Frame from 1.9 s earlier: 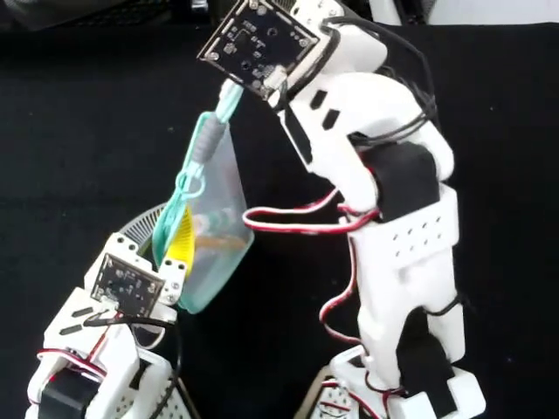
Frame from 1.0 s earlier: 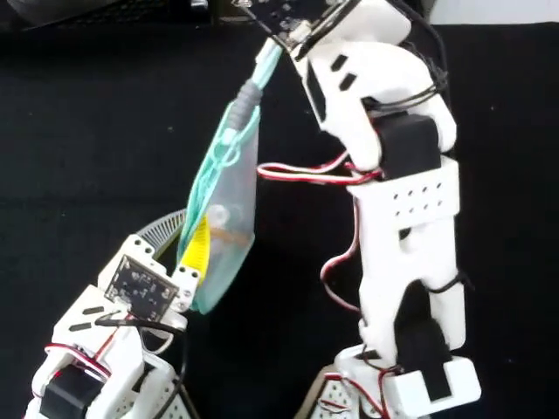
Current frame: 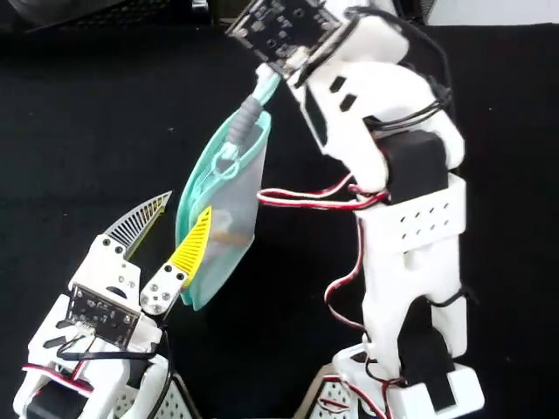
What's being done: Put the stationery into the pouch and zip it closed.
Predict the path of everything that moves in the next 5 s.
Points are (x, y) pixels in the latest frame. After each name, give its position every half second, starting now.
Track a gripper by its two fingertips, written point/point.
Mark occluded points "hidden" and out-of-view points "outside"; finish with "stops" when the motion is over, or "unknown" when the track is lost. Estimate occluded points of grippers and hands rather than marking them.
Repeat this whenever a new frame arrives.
translucent mint zipper pouch: (220, 209) (217, 211) (211, 209) (212, 210) (213, 207) (214, 206) (216, 204) (218, 202) (216, 198) (211, 191) (206, 185)
green and white glue stick: (222, 220) (220, 221) (216, 215) (218, 215) (219, 211) (219, 210) (220, 210) (221, 209) (217, 206) (211, 202) (204, 198)
orange and white pen: (218, 237) (216, 238) (208, 231) (208, 233) (209, 229) (209, 228) (210, 227) (210, 227) (207, 224) (202, 219) (197, 214)
left gripper: (172, 191)/(211, 206) (183, 188)/(219, 203) (187, 191)/(197, 196) (186, 196)/(196, 201) (188, 196)/(197, 201) (189, 196)/(197, 202) (189, 196)/(198, 202) (190, 196)/(199, 202) (188, 196)/(197, 201) (184, 195)/(192, 201) (181, 195)/(188, 200)
right gripper: (270, 62)/(278, 67) (261, 70)/(269, 75) (259, 69)/(266, 74) (263, 51)/(271, 56) (277, 36)/(285, 41) (299, 36)/(307, 41) (309, 24)/(317, 30) (318, 13)/(326, 18) (328, 10)/(335, 15) (336, 14)/(344, 20) (345, 17)/(352, 24)

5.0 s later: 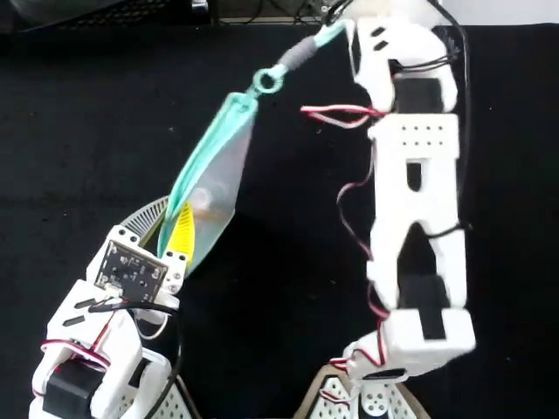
translucent mint zipper pouch: (206, 185) (193, 163) (181, 140) (197, 175) (188, 209) (195, 226) stops
green and white glue stick: (204, 198) hidden hidden hidden hidden (196, 207) stops
orange and white pen: (197, 214) hidden hidden hidden (162, 212) (169, 226) stops
left gripper: (181, 195)/(188, 200) (179, 167)/(188, 172) (177, 139)/(188, 144) (227, 178)/(238, 184) (236, 216)/(263, 229) (161, 202)/(196, 211) (103, 263)/(121, 266) (105, 267)/(121, 269) (107, 271)/(120, 273) (109, 275)/(119, 276) (109, 275)/(119, 276)
right gripper: (345, 17)/(352, 24) (372, 65)/(385, 68) (398, 113)/(419, 113) (418, 182)/(439, 182) (397, 254)/(413, 255) (390, 262)/(399, 261) (374, 264)/(383, 262) (373, 265)/(382, 263) stops

